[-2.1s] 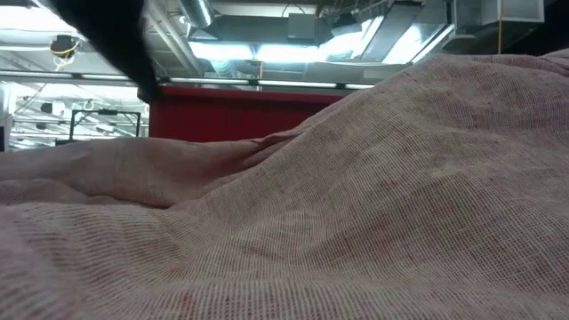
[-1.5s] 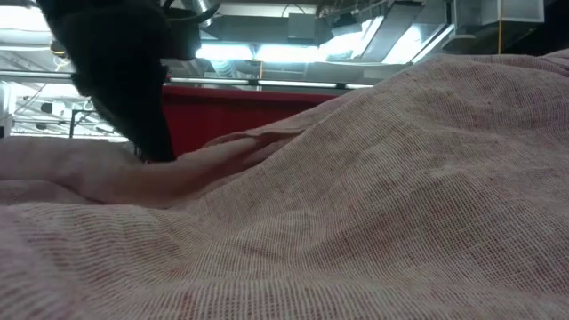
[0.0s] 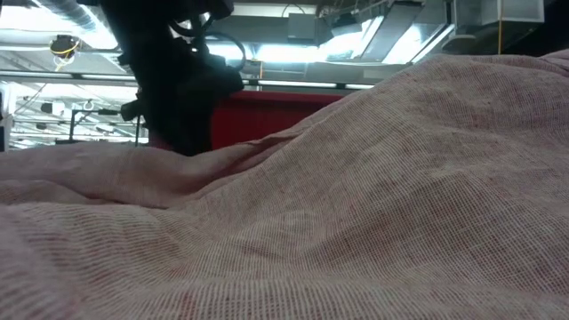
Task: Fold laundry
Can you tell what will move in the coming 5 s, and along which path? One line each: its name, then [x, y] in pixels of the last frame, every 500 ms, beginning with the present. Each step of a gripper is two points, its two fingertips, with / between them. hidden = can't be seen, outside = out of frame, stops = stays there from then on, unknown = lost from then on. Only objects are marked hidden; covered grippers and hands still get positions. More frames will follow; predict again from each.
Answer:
pink woven shirt: [329, 204] [329, 204] [329, 204] [329, 204] [328, 204] [326, 199] [323, 194] [321, 196] [327, 199] stops
robot's left gripper: [196, 165]/[208, 165] [169, 173]/[177, 175] [199, 166]/[207, 166] [192, 190]/[199, 190] [214, 169]/[215, 169] [217, 90]/[217, 90] [182, 90]/[182, 90] [117, 116]/[117, 116] [93, 143]/[83, 123] [81, 111]/[81, 100] [36, 138]/[42, 130]

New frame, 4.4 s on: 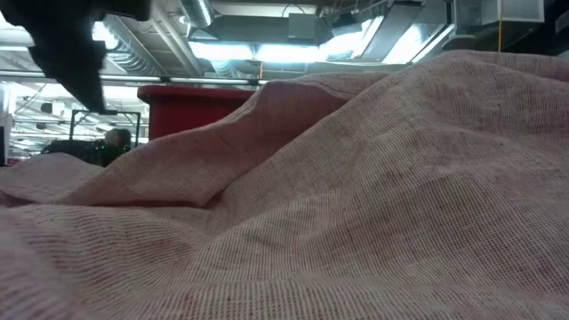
robot's left gripper: [102, 112]/[99, 97] [46, 128]/[51, 119] [23, 168]/[31, 165] [12, 168]/[13, 167] outside outside outside outside [52, 96]/[56, 77] outside outside

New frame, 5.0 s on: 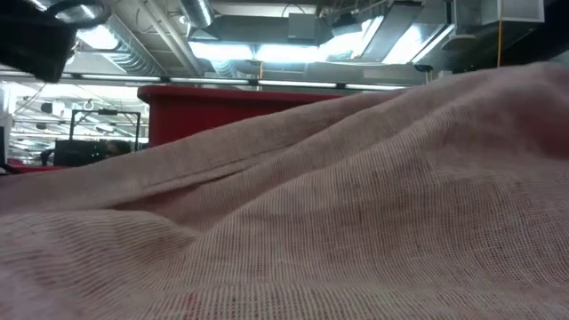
robot's left gripper: outside [27, 142]/[31, 135] [122, 157]/[132, 156] [63, 206]/[73, 210] [59, 198]/[69, 204] [82, 169]/[90, 173] [101, 152]/[109, 151] [35, 100]/[32, 79] outside outside outside

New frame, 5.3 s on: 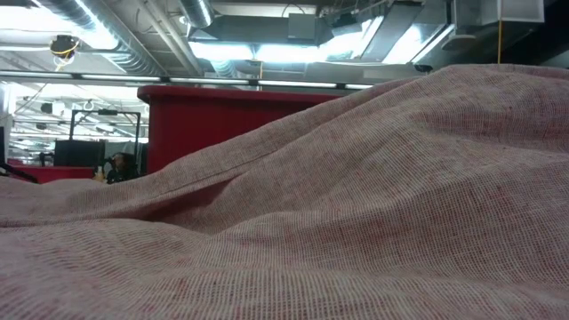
pink woven shirt: [338, 209] [338, 209] [338, 209] [338, 209] [338, 209] [338, 209] [339, 208] [340, 207] [342, 205] [342, 203] [311, 159]

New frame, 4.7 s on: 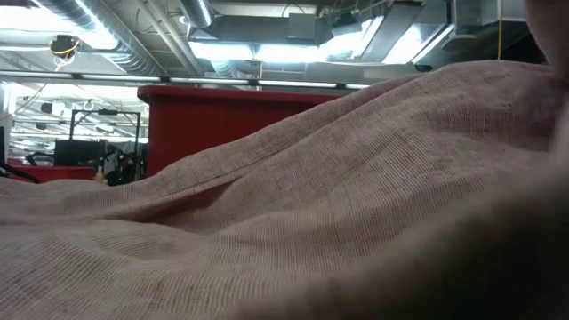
pink woven shirt: [343, 204] [289, 129] [279, 133] [269, 137] [267, 140] [267, 142] [267, 143] [267, 143] [264, 140] [262, 140] [266, 150]
robot's left gripper: outside outside [8, 120]/[8, 120] [48, 164]/[48, 164] [51, 164]/[56, 166] [53, 162]/[60, 163] [76, 135]/[81, 132] outside outside outside outside
robot's right gripper: outside outside [553, 9]/[553, 10] [550, 72]/[549, 72] [555, 72]/[554, 72] outside outside outside outside outside outside

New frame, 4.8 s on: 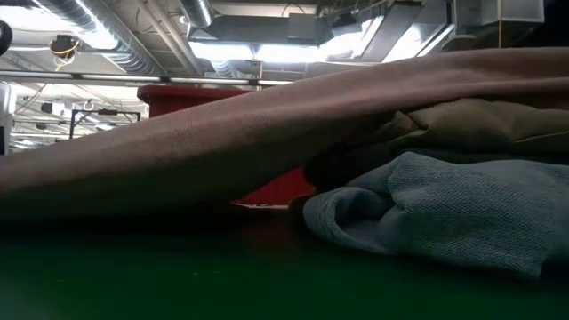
pink woven shirt: [262, 142] [271, 159] [271, 162] [276, 163] [284, 165] [293, 167] [289, 155] [284, 143] [281, 145] [283, 149] [283, 149]
robot's left gripper: outside outside [59, 106]/[59, 96] [147, 105]/[150, 96] [183, 115]/[189, 109] [163, 224]/[169, 228] [123, 215]/[125, 223] [80, 205]/[78, 215] [72, 206]/[69, 216] [90, 180]/[87, 189] [179, 110]/[182, 114]

